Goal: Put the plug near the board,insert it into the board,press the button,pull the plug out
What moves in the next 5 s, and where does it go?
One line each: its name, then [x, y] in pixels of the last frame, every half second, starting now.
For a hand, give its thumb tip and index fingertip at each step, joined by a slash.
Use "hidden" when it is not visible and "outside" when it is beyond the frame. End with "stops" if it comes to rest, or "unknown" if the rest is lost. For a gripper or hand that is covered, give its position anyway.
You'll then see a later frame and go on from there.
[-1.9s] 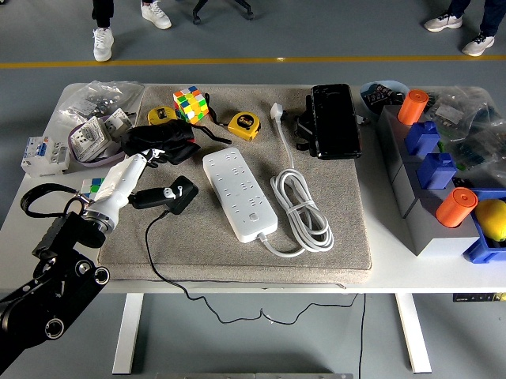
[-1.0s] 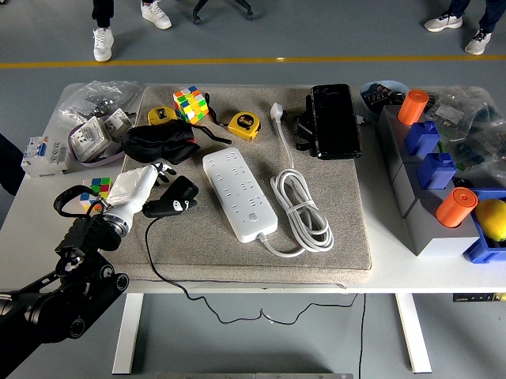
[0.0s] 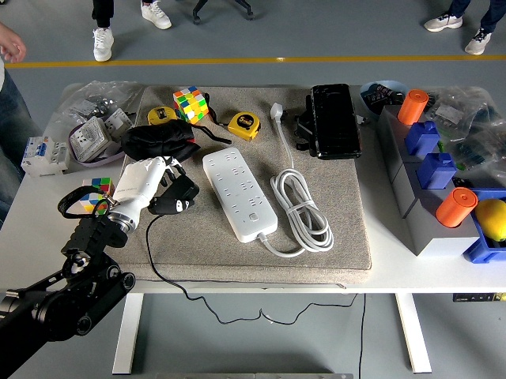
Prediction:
black power adapter plug: [181, 194] [191, 187] [211, 188] [221, 188] [220, 185] [219, 182] [221, 184] [217, 188] [213, 190] stops
white and black robot hand: [194, 203]/[184, 174] [204, 196]/[195, 167] [223, 199]/[217, 168] [232, 199]/[228, 168] [231, 196]/[227, 164] [230, 193]/[226, 162] [232, 195]/[228, 164] [228, 199]/[224, 168] [225, 201]/[221, 171] [224, 204]/[220, 173] [223, 205]/[219, 175]
human hand with wristwatch on the right: [13, 54]/[20, 62] [15, 55]/[25, 57] [112, 77]/[129, 76] [184, 148]/[218, 135] [197, 166]/[240, 152] [199, 170]/[240, 152] stops

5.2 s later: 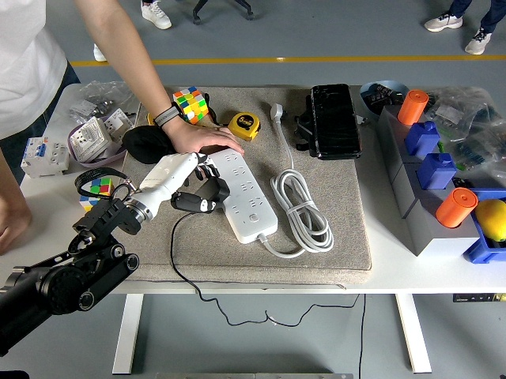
white and black robot hand: [222, 205]/[218, 175] [226, 204]/[221, 170] [229, 193]/[221, 155] [218, 177]/[212, 153] [212, 190]/[209, 166] [213, 197]/[209, 175] [218, 199]/[214, 177] [226, 198]/[223, 176] [234, 195]/[232, 175] [236, 190]/[235, 173] [239, 177]/[240, 162]

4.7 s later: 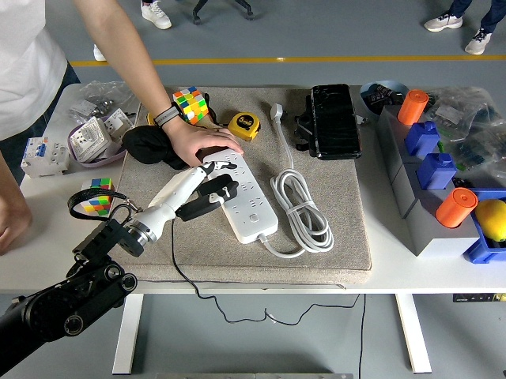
white and black robot hand: [237, 184]/[236, 166] [240, 172]/[242, 159] [254, 209]/[253, 184] [250, 238]/[256, 203] [244, 250]/[256, 213] [244, 252]/[256, 216] [242, 254]/[255, 217] [244, 253]/[255, 214] [250, 236]/[258, 197] [250, 216]/[255, 178] [247, 198]/[247, 165]

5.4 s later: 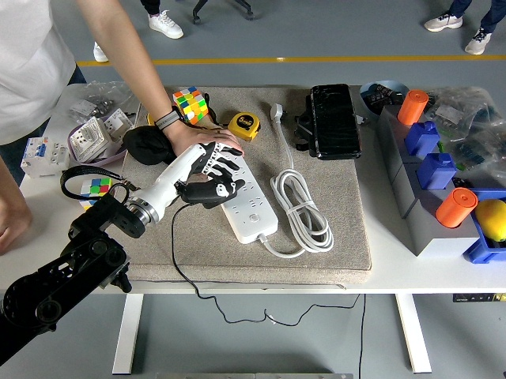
white and black robot hand: [244, 182]/[241, 154] [251, 185]/[242, 148] [252, 185]/[242, 146] [255, 189]/[246, 150] [261, 194]/[253, 155] [255, 221]/[256, 188] [247, 246]/[256, 215] [245, 253]/[255, 217] [248, 251]/[257, 214] [254, 242]/[263, 204] [255, 195]/[258, 163]

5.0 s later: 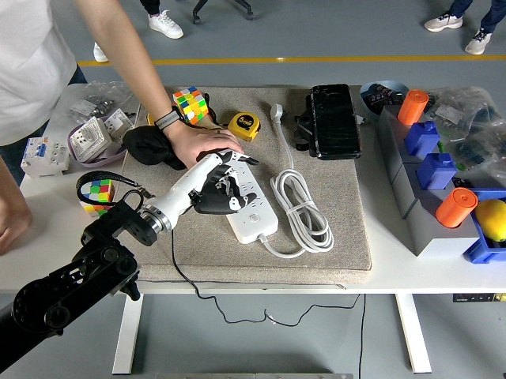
black power adapter plug: [217, 191] [217, 191] [217, 191] [217, 191] [217, 191] [217, 191] [217, 188] [207, 177] [185, 181] [177, 189] [176, 192]
white and black robot hand: [255, 195]/[258, 163] [254, 195]/[250, 159] [246, 200]/[237, 156] [236, 204]/[226, 167] [234, 202]/[224, 171] [232, 200]/[223, 172] [231, 198]/[223, 168] [221, 187]/[213, 158] [200, 190]/[189, 160] [192, 197]/[182, 169] [193, 199]/[177, 163]
human hand with wristwatch on the right: [204, 176]/[242, 154] [204, 176]/[242, 154] [204, 176]/[242, 154] [204, 176]/[242, 154] [204, 176]/[242, 154] [204, 176]/[242, 154] [204, 176]/[242, 155] [204, 176]/[242, 155] [203, 176]/[243, 154] [123, 62]/[136, 70] outside

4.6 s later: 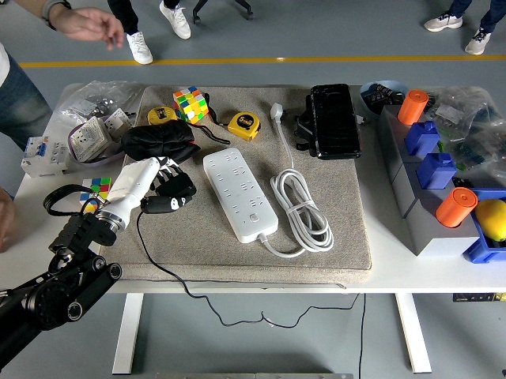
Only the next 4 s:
white and black robot hand: [191, 198]/[181, 171] [194, 200]/[176, 161] [191, 187]/[166, 146] [160, 148]/[138, 119] [106, 123]/[100, 110] [85, 121]/[83, 120] [87, 126]/[87, 126] [89, 124]/[90, 123] [86, 120]/[86, 120]

